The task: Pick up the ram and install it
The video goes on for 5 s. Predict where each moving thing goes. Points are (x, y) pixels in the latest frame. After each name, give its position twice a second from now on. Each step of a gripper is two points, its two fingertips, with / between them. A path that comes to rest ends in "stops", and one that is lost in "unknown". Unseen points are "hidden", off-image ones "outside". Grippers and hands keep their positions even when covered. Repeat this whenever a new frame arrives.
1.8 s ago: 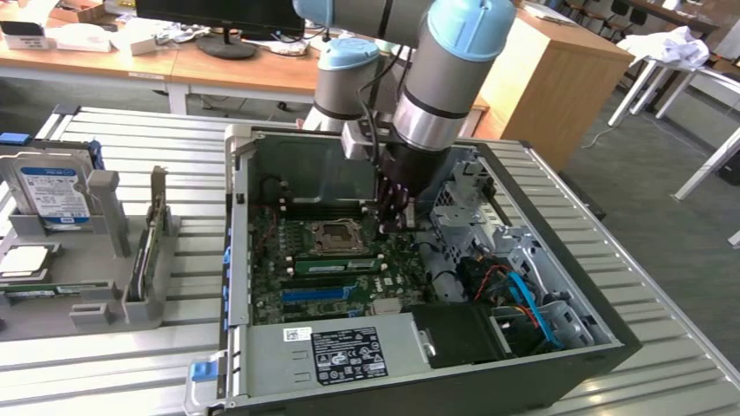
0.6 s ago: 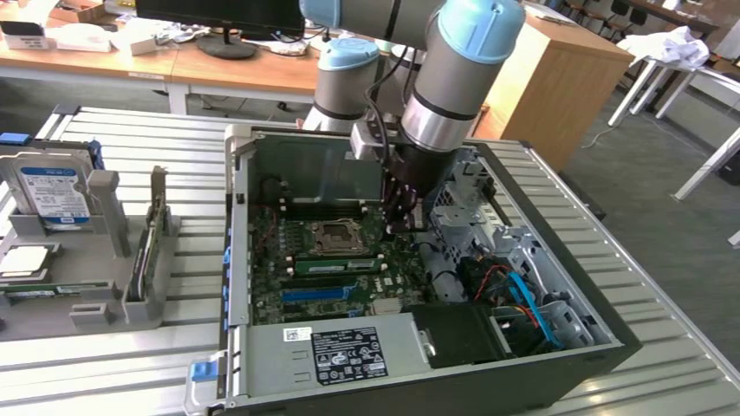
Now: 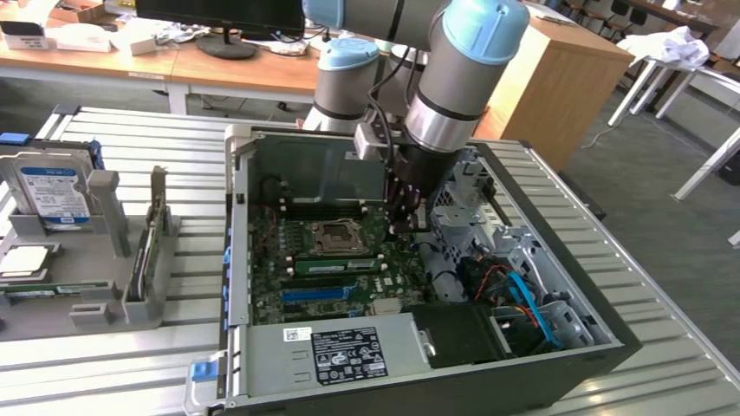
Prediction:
gripper: (388, 239)/(388, 240) (388, 240)/(388, 240) (387, 241)/(387, 242) (386, 244)/(386, 245) (385, 247)/(385, 247) (384, 249)/(384, 250) stops

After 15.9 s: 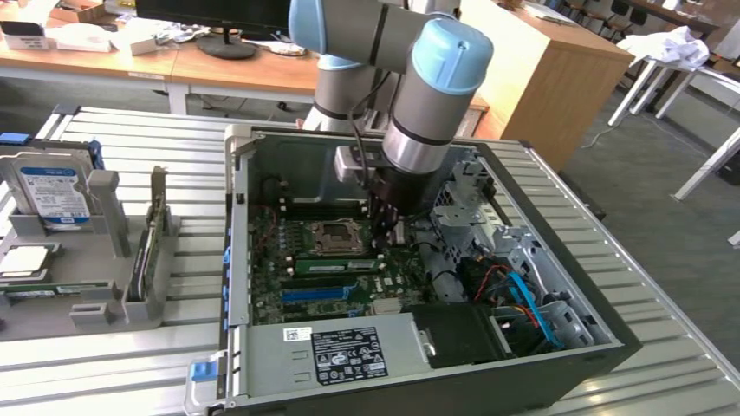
gripper: (370, 252)/(371, 253) (362, 253)/(362, 253) (355, 253)/(355, 253) (347, 253)/(347, 253) (340, 253)/(340, 253) (333, 252)/(333, 253) (327, 252)/(327, 253) stops

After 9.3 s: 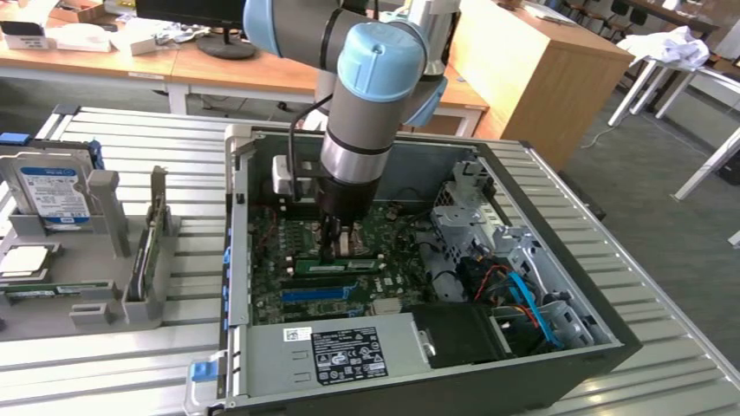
gripper: (325, 262)/(325, 263) (325, 263)/(325, 263) (325, 263)/(325, 264) (324, 264)/(325, 264) (324, 264)/(324, 265) (324, 265)/(324, 265) (324, 264)/(325, 264) (325, 260)/(325, 261) (327, 255)/(327, 255) (328, 248)/(328, 248) (329, 241)/(329, 241)

